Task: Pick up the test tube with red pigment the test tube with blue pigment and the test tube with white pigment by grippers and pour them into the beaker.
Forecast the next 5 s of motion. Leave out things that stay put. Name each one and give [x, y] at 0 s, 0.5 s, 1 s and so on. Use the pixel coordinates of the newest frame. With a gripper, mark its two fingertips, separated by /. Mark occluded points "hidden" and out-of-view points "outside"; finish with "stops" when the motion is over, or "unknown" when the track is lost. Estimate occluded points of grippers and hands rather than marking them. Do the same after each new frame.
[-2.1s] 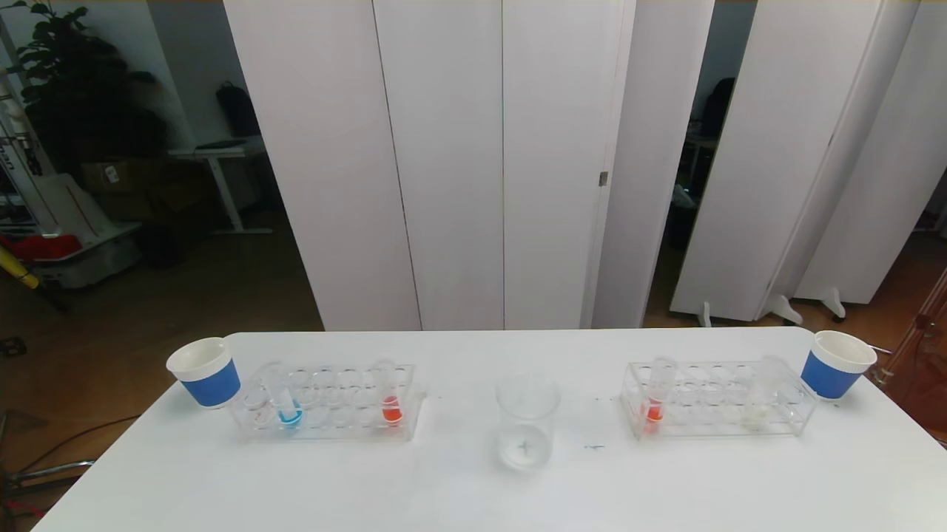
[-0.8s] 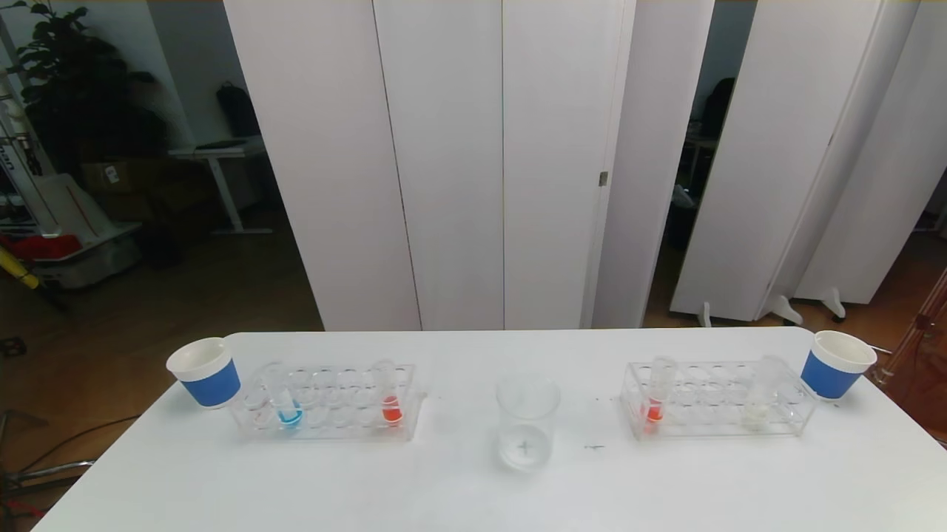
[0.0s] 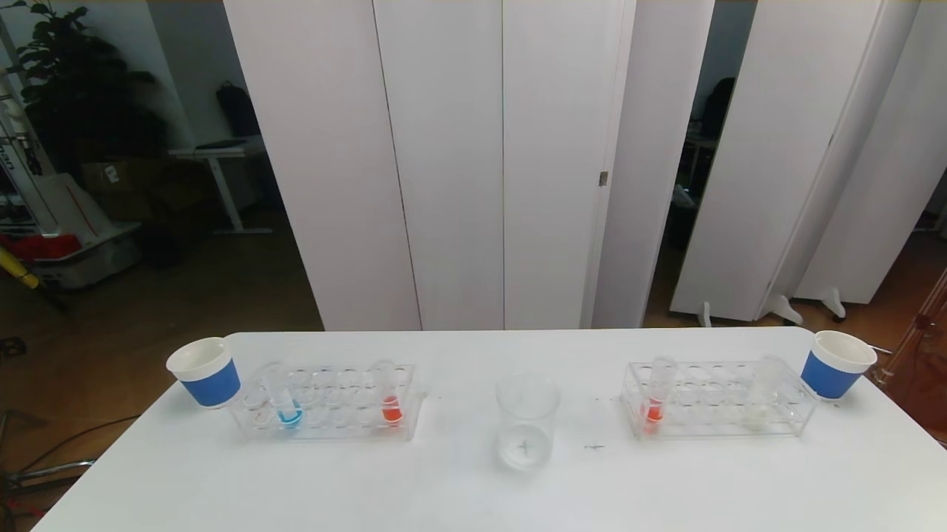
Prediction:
robot's right gripper: outside [803, 327]/[887, 316] [739, 384]/[816, 373] [702, 400]/[776, 385] [679, 399]/[749, 388] [657, 399]/[724, 387] [646, 386]/[711, 374] [638, 383]/[702, 370] [626, 375]/[689, 364] [620, 369]/[681, 360] [619, 373]/[679, 365]

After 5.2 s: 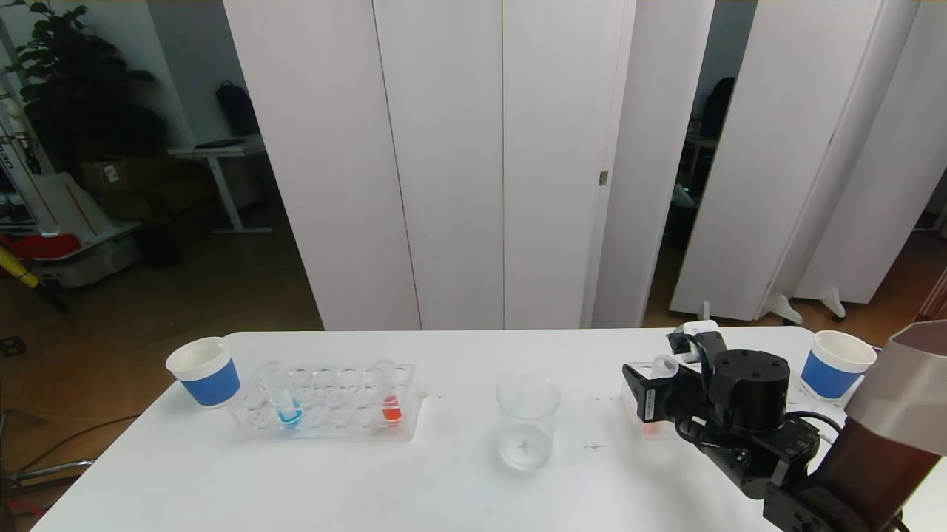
test tube with red pigment: [658, 398] [658, 398] [659, 379] [661, 359] [652, 334] [618, 295] [590, 274] [572, 281] [553, 287] [548, 300] [552, 315]
robot's right gripper: [632, 371]/[666, 367] [638, 372]/[657, 370] [637, 373]/[656, 371] [641, 348]/[661, 346] [637, 305]/[657, 303] [599, 247]/[617, 242] [557, 265]/[572, 255] [532, 273]/[546, 259] [515, 294]/[526, 275] [516, 312]/[522, 288] [522, 324]/[526, 299]

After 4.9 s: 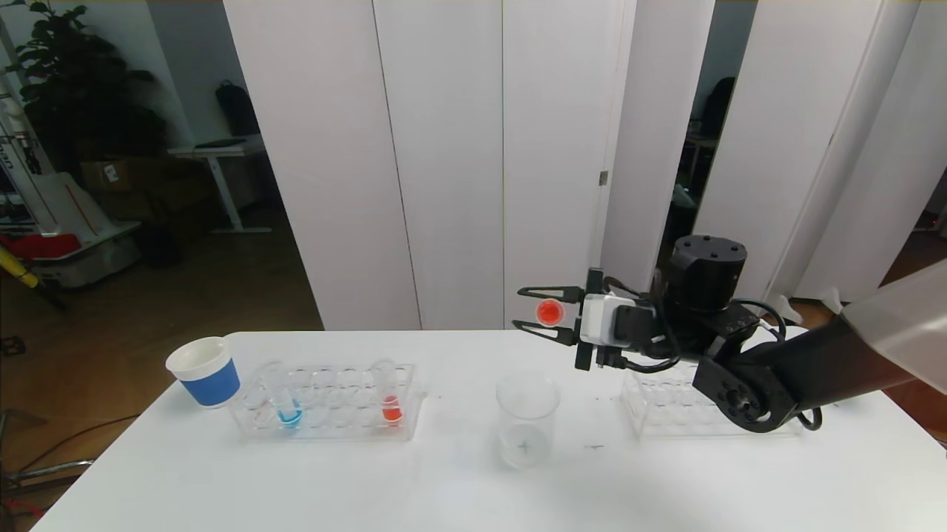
test tube with red pigment: [550, 312] [549, 309] [543, 307] [537, 304] [532, 302] [529, 299] [528, 297] [528, 296] [528, 293] [525, 287] [524, 274]
robot's right gripper: [521, 321]/[525, 296] [522, 312]/[525, 288] [519, 310]/[521, 286] [509, 314]/[509, 292] [507, 312]/[506, 290] [506, 310]/[505, 289] [505, 309]/[504, 289] [505, 310]/[503, 291] [505, 307]/[503, 288] [501, 301]/[499, 284] [495, 301]/[493, 284]

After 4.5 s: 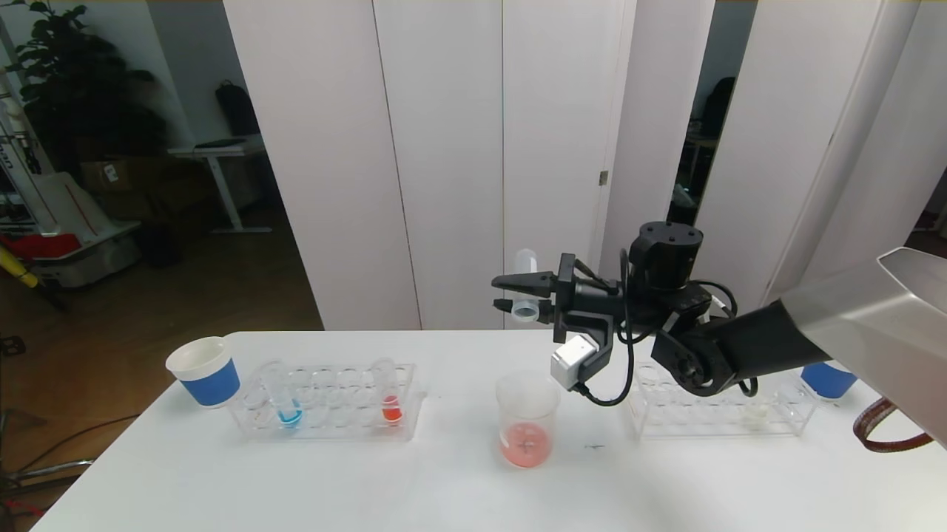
test tube with red pigment: [525, 287] [524, 273] [522, 260] [548, 234] hidden hidden [604, 263] [636, 255] [724, 220] [830, 199] [918, 209]
robot's right gripper: [501, 301]/[499, 284] [494, 301]/[491, 284] [495, 275]/[493, 256] [526, 231]/[530, 209] [555, 208]/[572, 189] [571, 210]/[594, 202] [584, 244]/[606, 244] [613, 239]/[636, 240] [697, 197]/[723, 199] [805, 170]/[836, 174] [906, 185]/[938, 191]

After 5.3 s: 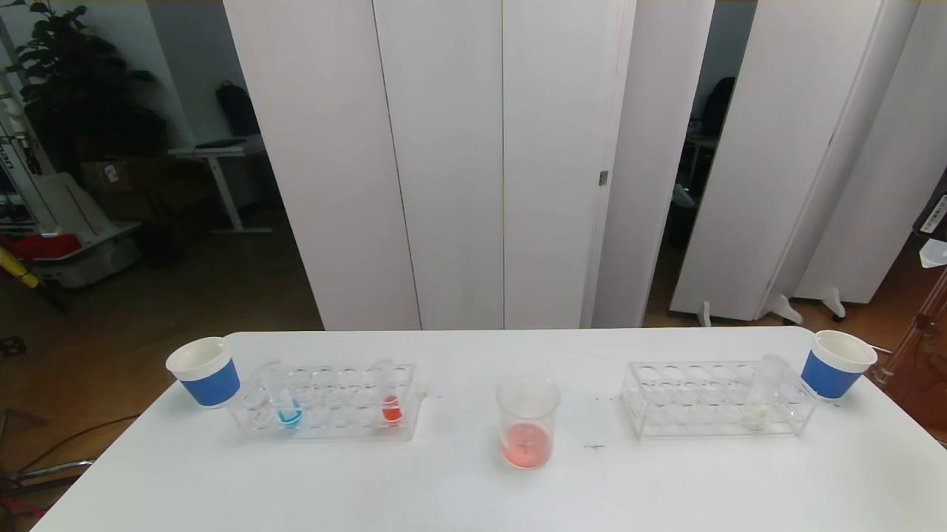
test tube with red pigment: [944, 236] [920, 270] [881, 296] [847, 330] [839, 344] [830, 356] stops
robot's right gripper: [936, 203]/outside [904, 252]/[931, 261] [865, 277]/[890, 285] [835, 312]/[858, 319] [833, 325]/[856, 332] [810, 316]/[881, 337] [827, 287]/[907, 302] [867, 239]/outside outside outside outside

